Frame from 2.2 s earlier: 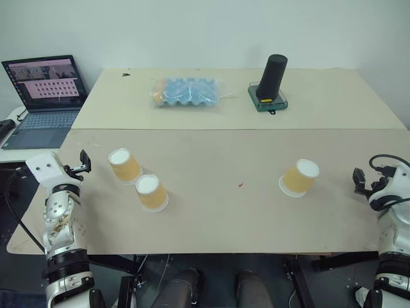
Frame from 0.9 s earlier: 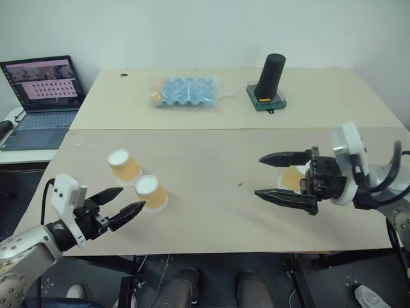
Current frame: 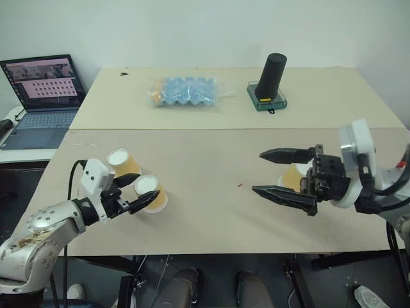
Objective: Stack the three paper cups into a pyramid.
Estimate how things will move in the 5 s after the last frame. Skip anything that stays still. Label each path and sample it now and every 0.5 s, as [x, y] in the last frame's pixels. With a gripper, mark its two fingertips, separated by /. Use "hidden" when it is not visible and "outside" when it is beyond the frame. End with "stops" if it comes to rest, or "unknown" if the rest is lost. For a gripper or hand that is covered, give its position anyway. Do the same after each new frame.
yellow paper cup: [151, 194] [150, 193] [151, 186] [175, 169] [226, 161] [247, 172] [245, 178] stops
left gripper: [160, 191]/[141, 175] [161, 186]/[145, 173] [163, 178]/[149, 166] [188, 163]/[176, 149] [240, 159]/[233, 141] [263, 172]/[259, 155] [260, 171]/[256, 147] [210, 146]/[189, 132] [156, 131]/[121, 129] [140, 147]/[105, 146] [139, 152]/[109, 152]
right gripper: [252, 187]/[259, 155] [253, 184]/[262, 152] [253, 183]/[263, 152] [252, 185]/[264, 155] [251, 187]/[266, 158] [253, 186]/[272, 159] [254, 183]/[273, 156] [250, 185]/[267, 157] [246, 187]/[260, 159] stops

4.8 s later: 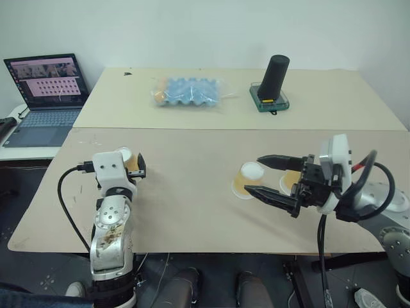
yellow paper cup: [128, 166] [127, 166] [171, 159] [214, 152] [219, 173] [218, 179] [219, 179] [218, 179] [218, 179] [218, 179] [212, 180]
yellow paper cup: [297, 177] [297, 177] [297, 177] [297, 177] [297, 177] [297, 177] [297, 177] [297, 177] [297, 177] [297, 177] [288, 175]
left gripper: [140, 153]/[108, 153] [138, 151]/[111, 151] [183, 151]/[163, 141] [227, 151]/[215, 131] [231, 173]/[226, 153] [231, 182]/[228, 162] [232, 183]/[227, 161] [227, 184]/[221, 158] [219, 176]/[212, 150] [217, 132]/[195, 118] [209, 164]/[195, 133]
right gripper: [244, 187]/[257, 160] [244, 185]/[258, 160] [245, 185]/[259, 160] [245, 185]/[260, 160] [252, 185]/[270, 161] [256, 182]/[275, 158] [259, 180]/[278, 156] [259, 181]/[278, 157] [261, 181]/[279, 157] [331, 195]/[363, 187] [300, 175]/[328, 169]

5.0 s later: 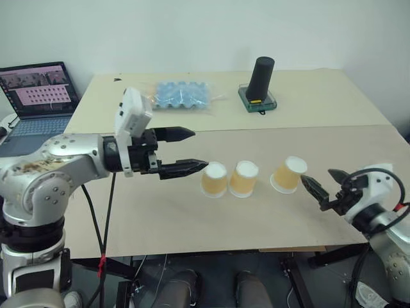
yellow paper cup: [288, 175] [285, 174] [282, 172] [284, 170] [274, 151] [241, 131] [237, 148] [234, 158] stops
left gripper: [209, 164]/[195, 133] [210, 164]/[197, 134] [209, 164]/[196, 135] [208, 164]/[195, 135] [204, 169]/[191, 139] [196, 179]/[184, 149] [197, 178]/[185, 148] [197, 176]/[184, 146] [191, 165]/[175, 139] [186, 155]/[166, 133] [166, 138]/[140, 126]
right gripper: [300, 175]/[328, 169] [283, 171]/[307, 166] [275, 164]/[297, 158] [276, 160]/[296, 155] [265, 141]/[286, 130] [233, 126]/[247, 105] [228, 144]/[240, 123] [230, 155]/[242, 134] [258, 153]/[273, 134] [287, 151]/[303, 134] [318, 139]/[344, 132]

